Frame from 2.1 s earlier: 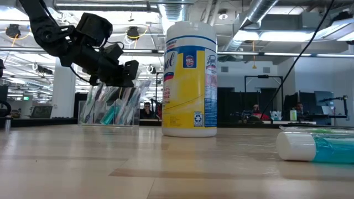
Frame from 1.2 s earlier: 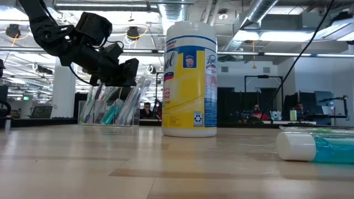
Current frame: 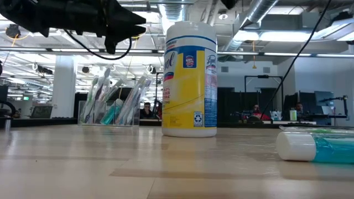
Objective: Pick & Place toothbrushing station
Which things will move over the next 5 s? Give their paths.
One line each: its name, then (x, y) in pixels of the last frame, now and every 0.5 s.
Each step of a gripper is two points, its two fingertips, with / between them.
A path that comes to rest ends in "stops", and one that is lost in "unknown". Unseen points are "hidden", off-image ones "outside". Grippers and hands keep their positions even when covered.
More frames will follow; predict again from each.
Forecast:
blue mouthwash bottle with white cap: (323, 147) (323, 147) (323, 147) (323, 147) (323, 147) (323, 147) (325, 148) (329, 149) (331, 150) (331, 150) (334, 150)
robot's left gripper: (146, 30)/(146, 23) (143, 19)/(142, 11) (139, 8)/outside (135, 1)/outside stops
robot's right gripper: outside outside/(269, 11) outside outside/(346, 17) (343, 60)/(320, 71) (318, 98)/(299, 104) (312, 129)/(294, 130) (317, 136)/(298, 136) (323, 153)/(301, 150) (319, 152)/(303, 150) (333, 156)/(308, 153)

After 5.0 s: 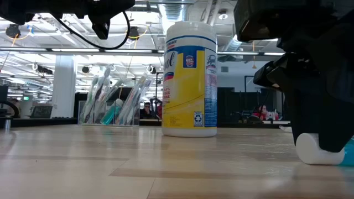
blue mouthwash bottle with white cap: (334, 150) (335, 152) (335, 152) (295, 107) (246, 50) (206, 3) (173, 0) (160, 1) (155, 4) (155, 5) (157, 6)
robot's left gripper: (134, 2)/outside (135, 2)/outside (135, 2)/outside (135, 2)/outside (135, 2)/outside (135, 2)/outside outside outside outside (144, 9)/(145, 1) (147, 7)/outside
robot's right gripper: (333, 156)/(308, 153) (349, 191)/(319, 182) (338, 184)/(317, 178) (282, 131)/(270, 132) (203, 26)/(199, 36) outside outside outside outside outside outside

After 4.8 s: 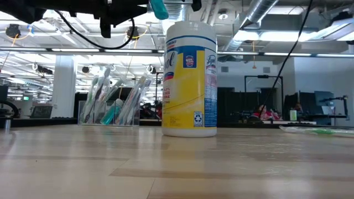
blue mouthwash bottle with white cap: (157, 5) (157, 8) (157, 8) (157, 8) (157, 9) (155, 12) (147, 19) (140, 26) (130, 38) (124, 51) (120, 64)
robot's left gripper: (147, 8)/outside (147, 3)/outside (149, 9)/(150, 1) (152, 11)/(154, 3) (161, 16)/(163, 9) (161, 15)/(163, 10) (160, 19)/(162, 14) (148, 26)/(150, 22) (132, 41)/(135, 39) (125, 53)/(129, 52) (121, 68)/(125, 67)

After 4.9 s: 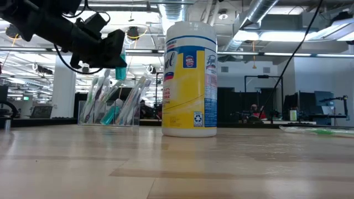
blue mouthwash bottle with white cap: (121, 62) (117, 71) (112, 80) (109, 86) (108, 87) (107, 87) (107, 87) (107, 88) (105, 98) (102, 109) (102, 111)
robot's left gripper: (122, 66)/(125, 65) (117, 78)/(121, 78) (111, 85)/(115, 85) (109, 89)/(113, 89) (107, 89)/(111, 89) (106, 89)/(111, 89) (105, 90)/(111, 89) (106, 90)/(112, 90) (105, 91)/(112, 91) (108, 90)/(114, 90) (116, 73)/(121, 71)

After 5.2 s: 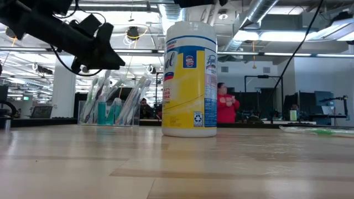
robot's left gripper: (119, 67)/(124, 65) (122, 62)/(125, 57) (123, 58)/(125, 52) (124, 56)/(126, 50) stops
robot's right gripper: (175, 0)/(180, 3) (201, 1)/(205, 5) (240, 19)/(242, 22) (277, 12)/(275, 18) outside/(330, 8) outside outside outside outside outside outside

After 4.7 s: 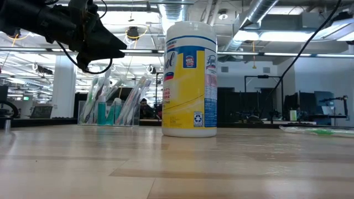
blue toothbrush in clear wrapper: hidden hidden hidden hidden hidden hidden (342, 33) (311, 17) hidden hidden hidden
robot's left gripper: (125, 55)/(126, 48) (125, 55)/(126, 48) (125, 55)/(126, 48) (125, 55)/(126, 48) (125, 55)/(126, 48) (127, 46)/(128, 38) (128, 35)/(128, 25) (130, 14)/(127, 2) (129, 3)/outside outside outside
robot's right gripper: outside outside outside outside outside outside outside outside (299, 21)/(299, 21) outside outside

